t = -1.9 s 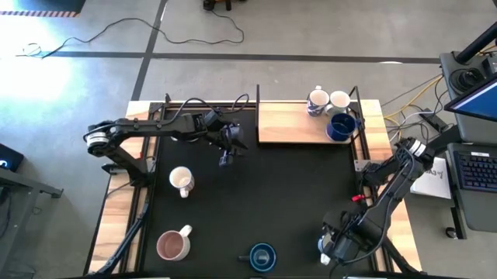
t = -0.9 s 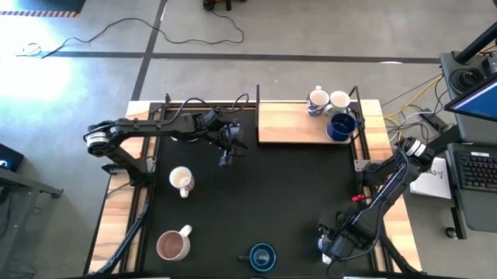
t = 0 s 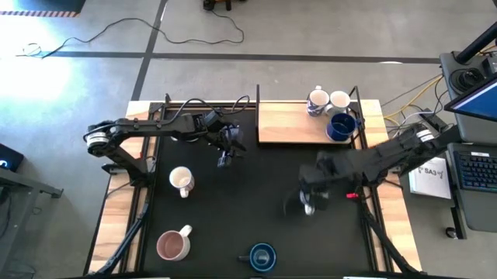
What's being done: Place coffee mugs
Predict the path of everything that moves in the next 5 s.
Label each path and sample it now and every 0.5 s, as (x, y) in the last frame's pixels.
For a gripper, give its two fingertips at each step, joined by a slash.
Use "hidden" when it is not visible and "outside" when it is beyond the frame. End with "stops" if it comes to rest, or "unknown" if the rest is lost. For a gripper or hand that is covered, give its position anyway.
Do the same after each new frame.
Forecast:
blue and white patterned mug: (309, 199) (308, 154) (314, 135) (316, 127) (315, 126) (314, 127) (311, 130) (310, 131) (311, 131) (314, 129) (317, 126)
right gripper: (309, 193)/(313, 195) (310, 150)/(314, 151) (315, 132)/(319, 133) (317, 125)/(320, 126) (316, 124)/(320, 126) (314, 123)/(322, 127) (313, 124)/(322, 129) (309, 128)/(318, 132) (304, 132)/(312, 135) (307, 130)/(314, 134) (311, 128)/(317, 131)

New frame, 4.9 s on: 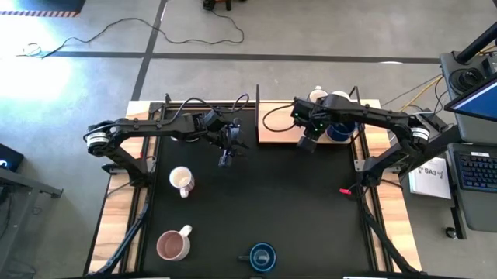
white mug with green interior: (189, 130) (189, 130) (189, 130) (189, 130) (189, 130) (189, 130) (189, 130) (194, 132) (217, 147) (240, 160) (264, 159)
left gripper: (248, 147)/(241, 154) (248, 147)/(241, 154) (247, 147)/(240, 154) (242, 147)/(235, 154) (223, 139)/(215, 146) (201, 130)/(192, 136) (197, 133)/(192, 136) (200, 135)/(196, 137) (219, 151)/(215, 153) (239, 164)/(235, 165) (260, 163)/(256, 164)
right gripper: (310, 129)/(316, 132) (313, 127)/(319, 130) (313, 127)/(320, 130) (310, 127)/(319, 131) (307, 131)/(317, 135) (304, 136)/(314, 140) (304, 136)/(314, 140) (304, 136)/(314, 140) (306, 144)/(316, 148) (308, 153)/(319, 156) (315, 163)/(327, 166)

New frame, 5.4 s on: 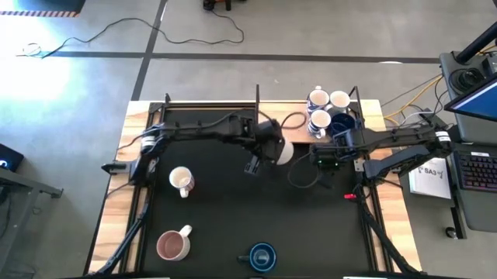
white mug with green interior: (280, 150) (282, 129) (274, 125) (273, 125) (273, 124) (273, 124) (273, 124) hidden hidden hidden (272, 123)
left gripper: (273, 157)/(269, 156) (277, 135)/(273, 135) (271, 132)/(267, 132) (269, 132)/(265, 131) (272, 131)/(267, 131) (275, 130)/(268, 130) (278, 130)/(268, 132) (278, 131)/(268, 133) (277, 131)/(269, 132) (276, 129)/(270, 130) (276, 127)/(271, 129)

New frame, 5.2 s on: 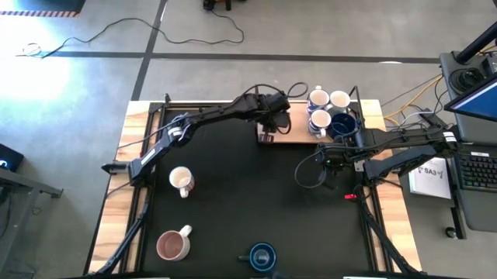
white mug with green interior: (272, 123) (272, 116) (271, 111) (271, 111) (272, 111) (272, 112) (271, 111) (270, 110) stops
left gripper: (276, 126)/(271, 128) (277, 119)/(273, 120) (275, 113)/(271, 115) (274, 113)/(270, 114) (275, 113)/(271, 115) (275, 115)/(272, 117) (275, 115)/(271, 116) (273, 113)/(269, 115) stops

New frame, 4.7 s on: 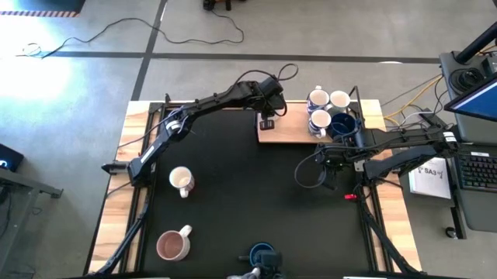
white mug with reddish print: (182, 181) (182, 181) (182, 181) (182, 181) (182, 181) (182, 181) (183, 181) (185, 181) (197, 180) (228, 176) (253, 169)
left gripper: (273, 110)/(269, 112) (275, 110)/(267, 112) (283, 125)/(271, 126) (280, 154)/(266, 157) (278, 177)/(264, 181) (235, 189)/(221, 195) (218, 186)/(208, 191) (202, 184)/(196, 187) (203, 182)/(199, 185) (232, 179)/(228, 181) (256, 173)/(252, 175)
right gripper: (322, 171)/(333, 174) (322, 171)/(333, 174) (322, 171)/(333, 174) (321, 174)/(332, 178) (323, 183)/(332, 191) (325, 176)/(332, 188) (322, 176)/(330, 188) (319, 177)/(327, 187) stops

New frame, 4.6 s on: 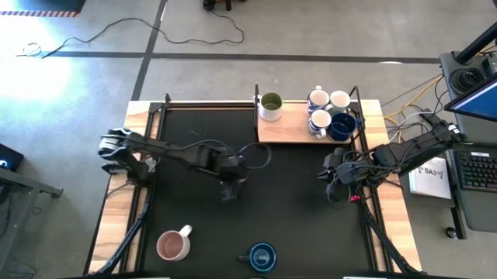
white mug with reddish print: (235, 175) (257, 168) (265, 167) (267, 165) (268, 164) (268, 164) (268, 164) (268, 164) (268, 164) (271, 160) (283, 153)
left gripper: (238, 177)/(235, 180) (260, 172)/(257, 173) (269, 170)/(265, 172) (274, 169)/(265, 171) (271, 169)/(260, 174) (250, 168)/(241, 176) (239, 164)/(232, 176) (231, 161)/(225, 175) (228, 161)/(222, 174) stops
right gripper: (318, 177)/(325, 187) (316, 175)/(324, 185) (313, 172)/(321, 183) (308, 173)/(317, 183) (297, 170)/(306, 180) (284, 165)/(291, 175) (277, 164)/(283, 174) (271, 164)/(278, 172) (272, 166)/(276, 170) (274, 163)/(278, 167) (285, 155)/(289, 158)

